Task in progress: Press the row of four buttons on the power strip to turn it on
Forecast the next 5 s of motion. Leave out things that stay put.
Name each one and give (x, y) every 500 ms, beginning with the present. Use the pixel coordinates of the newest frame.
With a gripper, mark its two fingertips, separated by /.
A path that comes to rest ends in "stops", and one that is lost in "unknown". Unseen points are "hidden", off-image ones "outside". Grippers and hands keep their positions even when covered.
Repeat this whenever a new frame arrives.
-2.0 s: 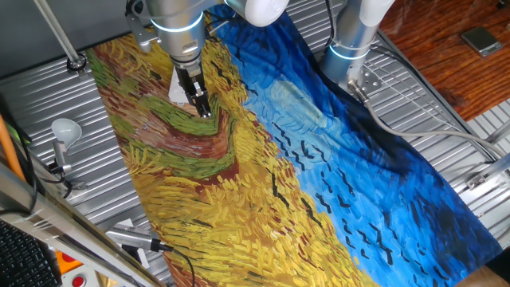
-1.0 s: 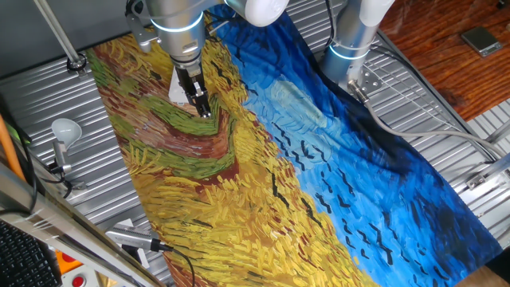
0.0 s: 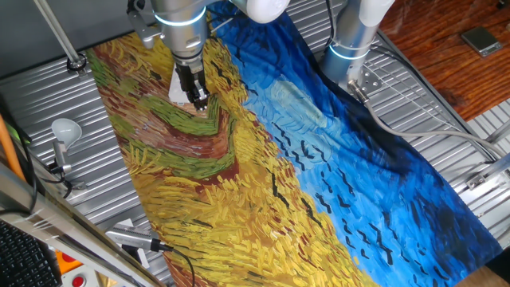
black two-finger gripper: (198, 91)/(202, 110) (197, 88)/(202, 106) (196, 87)/(203, 104) (195, 79)/(205, 95) (195, 69)/(208, 83) (196, 69)/(212, 80) (195, 69)/(212, 81) (197, 67)/(215, 76) (194, 61)/(213, 65) (192, 62)/(214, 65) (192, 59)/(215, 61)

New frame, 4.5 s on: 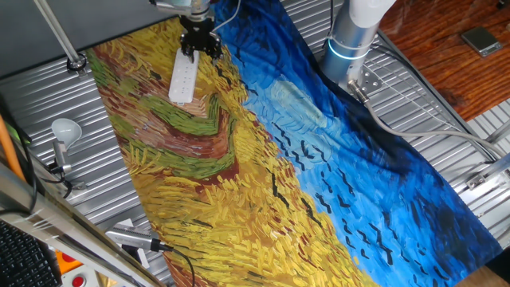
black two-finger gripper: (192, 62)/(214, 65) (192, 59)/(215, 61) (192, 56)/(217, 58) (188, 51)/(213, 52) (185, 50)/(210, 51) (183, 53)/(209, 54) (180, 57)/(206, 59) stops

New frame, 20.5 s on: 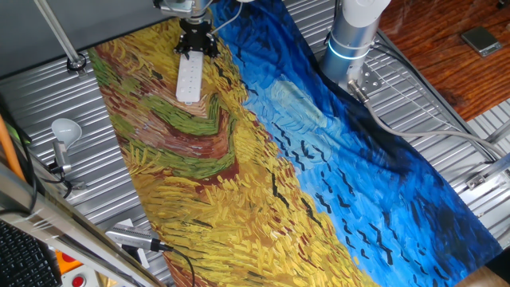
black two-finger gripper: (187, 59)/(210, 61) (185, 59)/(210, 59) (183, 56)/(211, 56) (184, 57)/(211, 57) (185, 59)/(209, 59) (185, 59)/(208, 59) (182, 56)/(209, 57) (182, 47)/(209, 48) (184, 43)/(212, 44) (182, 49)/(209, 49) (180, 51)/(206, 50)

